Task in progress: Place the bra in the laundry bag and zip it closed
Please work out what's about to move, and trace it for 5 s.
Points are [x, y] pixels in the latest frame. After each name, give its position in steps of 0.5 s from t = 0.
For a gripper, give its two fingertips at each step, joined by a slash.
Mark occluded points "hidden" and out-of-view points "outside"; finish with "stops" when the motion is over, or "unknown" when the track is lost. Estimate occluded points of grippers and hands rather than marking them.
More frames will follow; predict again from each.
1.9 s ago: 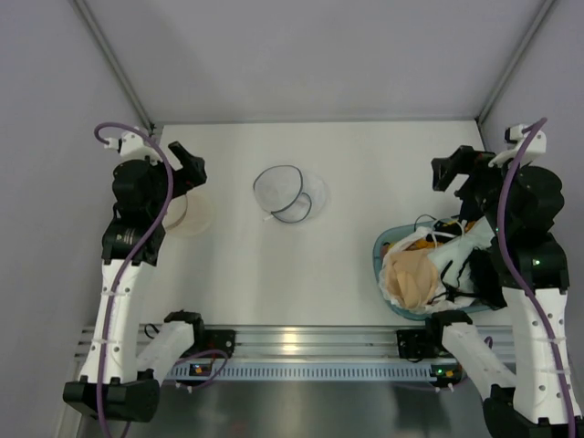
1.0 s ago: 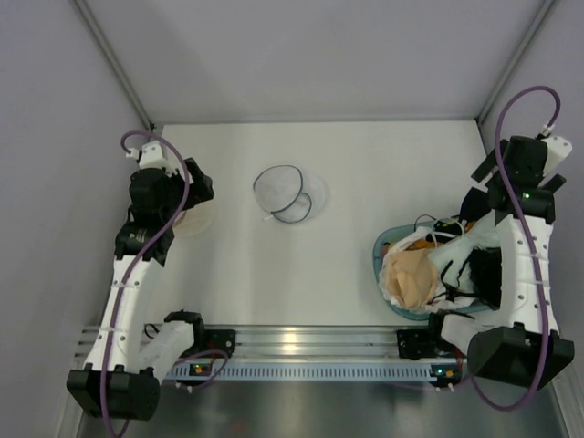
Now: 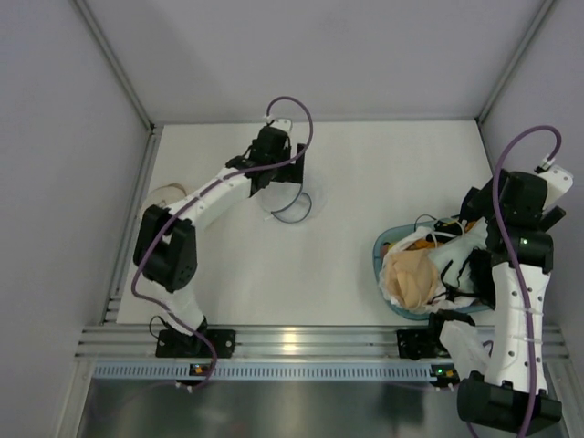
white mesh laundry bag with blue trim: [289, 193] [289, 193] [285, 198] [315, 241] [307, 262] [294, 265] stops
pale green bra: [465, 255] [465, 255] [465, 255] [465, 255] [465, 255] [465, 255] [465, 255] [477, 214] [442, 158] [402, 139] [405, 132]
robot's left gripper: [271, 169]/[300, 173] [294, 174]/[315, 180] [294, 178]/[294, 178] [294, 198]/[294, 198] [250, 231]/[266, 229] [223, 221]/[254, 214] [223, 224]/[255, 219] [239, 221]/[271, 222] [305, 171]/[332, 186] [357, 134]/[386, 158] [378, 139]/[395, 150]
robot's right gripper: [487, 201]/[520, 225] [488, 200]/[521, 225] [492, 198]/[526, 224] [496, 198]/[530, 225] [504, 203]/[539, 230] [493, 199]/[527, 222] [496, 206]/[507, 214] [510, 170]/[510, 170] [466, 105]/[466, 105] [419, 102]/[419, 102] [418, 106]/[418, 106]

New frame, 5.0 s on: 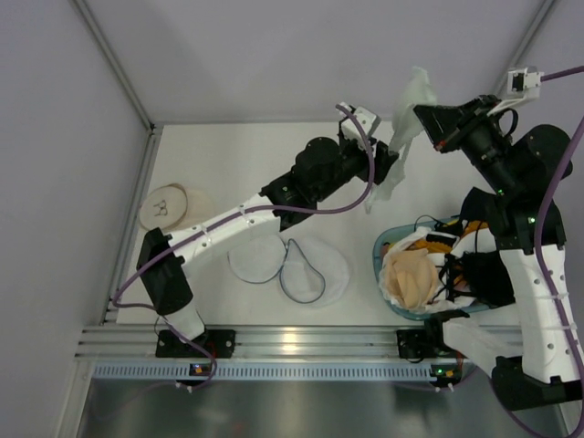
pale green bra: [405, 132] [397, 112] [349, 140] [321, 164] [316, 188] [317, 209] [328, 203] [318, 188] [314, 181] [319, 179] [322, 171]
robot's left gripper: [377, 139]/[397, 152] [366, 125]/[366, 125] [328, 126]/[328, 126] [315, 164]/[315, 164] [317, 183]/[317, 183] [317, 203]/[317, 203] [319, 193]/[319, 193] [307, 171]/[307, 171] [313, 170]/[313, 170] [317, 171]/[317, 171] [308, 174]/[331, 192]
robot's right gripper: [418, 106]/[418, 106] [411, 128]/[429, 130] [402, 157]/[431, 157] [363, 165]/[385, 148] [320, 191]/[334, 160] [327, 195]/[338, 155] [333, 182]/[353, 144] [321, 143]/[350, 135] [311, 126]/[339, 130] [313, 147]/[335, 149] [321, 148]/[321, 148]

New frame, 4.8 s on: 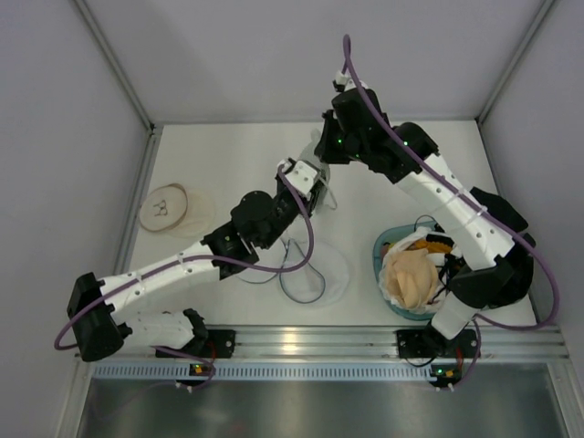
pale green bra: [317, 168] [331, 178] [335, 191] [331, 197] [331, 192] [310, 180] [262, 175] [226, 202] [223, 215] stops
robot's left gripper: [316, 172]/[326, 179] [263, 153]/[298, 172] [287, 157]/[306, 181] [292, 163]/[305, 194] [306, 156]/[316, 186] [308, 164]/[308, 164] [249, 161]/[249, 161] [211, 198]/[211, 198] [205, 207]/[206, 207] stops
robot's right gripper: [318, 151]/[318, 151] [346, 144]/[346, 144] [330, 164]/[330, 164] [330, 164]/[330, 164] [323, 170]/[323, 170] [320, 170]/[331, 148] [343, 189]/[372, 179] [301, 245]/[323, 234] [298, 253]/[310, 247] [304, 255]/[304, 255] [304, 259]/[309, 256]

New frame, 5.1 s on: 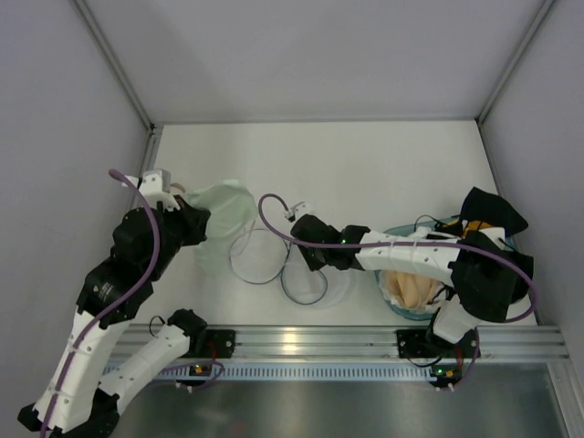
white mesh laundry bag with blue trim: [294, 266] [292, 262] [297, 254] [301, 248] [303, 244] [311, 248] [315, 250] [313, 252] [312, 253] [314, 254] [287, 210]
pale green bra: [223, 221] [246, 237] [263, 228] [276, 241] [286, 255] [301, 263] [310, 266] [312, 266] [310, 267] [310, 269] [295, 230]
robot's left gripper: [207, 212]/[207, 212] [231, 225]/[231, 225] [247, 217]/[247, 217] [261, 233]/[261, 233] [289, 259]/[289, 259] [320, 248]/[320, 248] [313, 244]/[333, 250] [242, 228]/[271, 221] [231, 259]/[256, 249] [254, 248]/[270, 242] [250, 185]/[250, 185]
robot's right gripper: [309, 258]/[309, 258] [307, 239]/[307, 239] [304, 226]/[304, 226] [313, 224]/[313, 224] [316, 222]/[316, 222] [315, 228]/[315, 228] [327, 232]/[327, 232] [327, 233]/[327, 233] [323, 235]/[323, 235] [322, 236]/[322, 236] [326, 222]/[326, 222]

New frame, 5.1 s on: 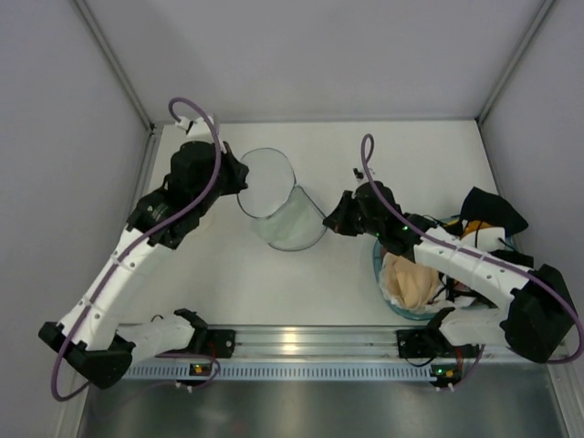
white mesh laundry bag with blue trim: [283, 203] [299, 244] [291, 234] [283, 222] [277, 217] [273, 217] [271, 216] [274, 233] stops
pale green bra: [292, 224] [297, 265] [295, 251] [294, 235] [292, 227] [289, 226] [287, 224] [290, 240] [293, 245] [291, 246] [287, 246]
robot's left gripper: [246, 169]/[246, 169] [256, 209]/[256, 209] [250, 205]/[250, 205] [238, 203]/[238, 203] [233, 204]/[233, 204] [230, 205]/[230, 205] [227, 205]/[227, 205] [231, 217]/[231, 217] [230, 220]/[230, 220] [232, 216]/[232, 216] [237, 212]/[237, 212]
robot's right gripper: [325, 221]/[325, 221] [326, 235]/[326, 235] [317, 219]/[339, 216] [274, 295]/[298, 284] [269, 273]/[296, 264] [269, 258]/[290, 254] [283, 257]/[283, 257] [289, 229]/[289, 229] [280, 249]/[295, 244] [295, 217]/[322, 210] [302, 233]/[315, 229]

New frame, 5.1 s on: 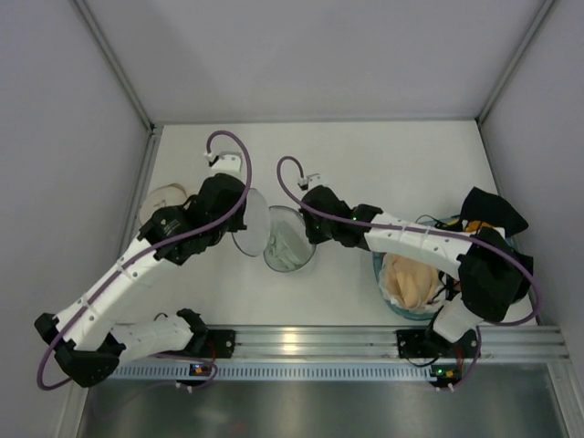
white mesh laundry bag with blue trim: [278, 235] [289, 239] [304, 244] [310, 242] [313, 241] [313, 241] [313, 242] [314, 242] [315, 242] [314, 239] [314, 236]
pale green bra: [287, 246] [292, 247] [301, 247] [305, 244] [308, 244] [308, 244] [308, 244] [310, 244] [311, 244] [310, 241] [310, 237]
robot's left gripper: [237, 211]/[237, 211] [242, 195]/[242, 195] [287, 207]/[297, 215] [257, 190]/[293, 199] [239, 231]/[265, 226] [247, 256]/[264, 238] [263, 256]/[268, 230] [271, 256]/[274, 229] [280, 250]/[282, 230] [277, 239]/[277, 239] [252, 208]/[252, 208]
robot's right gripper: [307, 232]/[309, 231] [315, 221]/[315, 221] [333, 234]/[333, 234] [335, 228]/[335, 228] [334, 227]/[334, 227] [336, 226]/[336, 226] [340, 228]/[340, 228] stops

